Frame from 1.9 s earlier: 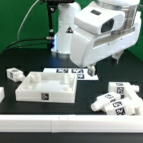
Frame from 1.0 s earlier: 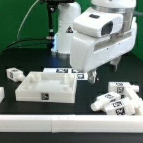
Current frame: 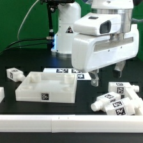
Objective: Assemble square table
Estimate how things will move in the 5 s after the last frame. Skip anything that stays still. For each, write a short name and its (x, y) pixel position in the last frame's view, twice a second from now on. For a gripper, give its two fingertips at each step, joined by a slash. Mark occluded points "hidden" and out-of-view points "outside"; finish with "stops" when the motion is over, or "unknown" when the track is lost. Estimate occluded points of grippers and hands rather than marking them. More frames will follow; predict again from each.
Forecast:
white table leg: (123, 107) (123, 107) (123, 107) (123, 107) (121, 109) (116, 113) (116, 113) stops
gripper: (98, 85)/(115, 78) (100, 86)/(122, 81) (106, 89)/(126, 82) (120, 102)/(138, 93) (118, 110)/(129, 99) (119, 105)/(130, 96) (112, 107)/(123, 98) (107, 114)/(119, 103) (105, 115)/(119, 106) (105, 111)/(121, 103) (105, 112)/(121, 103)

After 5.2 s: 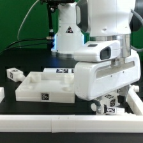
white table leg: (115, 113) (112, 113) (112, 112) (112, 111) (111, 109) (107, 98) (101, 74) (102, 71) (101, 67) (92, 72) (93, 76)
white table leg: (107, 101) (107, 101) (108, 100) (110, 98) (112, 97) stops
gripper: (103, 112)/(120, 104) (101, 114)/(118, 106) (101, 113)/(118, 106) (99, 114)/(117, 107) (102, 113)/(112, 109) (98, 94)/(105, 91) (92, 75)/(99, 73) (94, 67)/(100, 66) (93, 68)/(99, 66) (86, 72)/(92, 70) (86, 77)/(92, 75)

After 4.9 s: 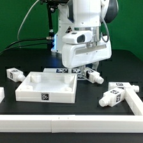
white table leg: (122, 88) (122, 88) (122, 88) (122, 88) (122, 88) (122, 88) (122, 88) (122, 86) (118, 78) (117, 77) (116, 79)
gripper: (86, 76)/(92, 74) (85, 78)/(95, 74) (103, 68)/(114, 64) (107, 72)/(116, 67) (122, 78)/(127, 73) (110, 86)/(118, 80) (113, 89)/(120, 83) (115, 88)/(119, 84) (112, 75)/(113, 73) (112, 76)/(112, 74) (111, 79)/(110, 76)

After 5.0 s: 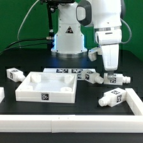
white table leg: (113, 97) (113, 97) (113, 97) (113, 97) (113, 97) (113, 98) (114, 99) (111, 99) (111, 99) (111, 99) (109, 98)
gripper: (111, 79)/(110, 76) (114, 71)/(110, 67) (118, 75)/(111, 70) (127, 92)/(116, 83) (121, 99)/(112, 89) (120, 100)/(112, 92) (116, 96)/(115, 95) (110, 90)/(110, 90) (114, 93)/(107, 87) (116, 103)/(108, 92) (113, 104)/(106, 94)

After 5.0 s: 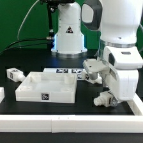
white table leg: (109, 98) (92, 85) (86, 74) (75, 68) (67, 67) (57, 67) (48, 67) (47, 71) (53, 75) (51, 75) (50, 77)
white square tabletop: (48, 87) (48, 87) (48, 87) (48, 87) (48, 87) (48, 87) (49, 87) (58, 90) (71, 95) stops
gripper: (113, 104)/(106, 94) (92, 86)/(91, 82) (87, 78)/(88, 75) (74, 71)/(77, 69) (57, 70)/(62, 68) (56, 70)/(61, 68) (45, 70)/(50, 68) (42, 74)/(48, 72) (51, 78)/(57, 76) (46, 78)/(52, 76) (42, 78)/(55, 74)

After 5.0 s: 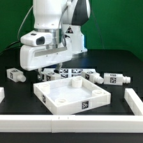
white square tabletop: (71, 95) (71, 95) (71, 95) (71, 95) (71, 95) (71, 95) (71, 95) (90, 100) (100, 103) (102, 105) (102, 105)
gripper: (42, 78)/(55, 74) (45, 74)/(62, 68) (47, 78)/(64, 72) (39, 85)/(57, 78) (34, 95)/(55, 87) (36, 105)/(53, 98) (45, 102)/(48, 101) (56, 103)/(58, 102) (68, 106)/(70, 106) (65, 106)/(75, 106) (64, 82)/(88, 80)

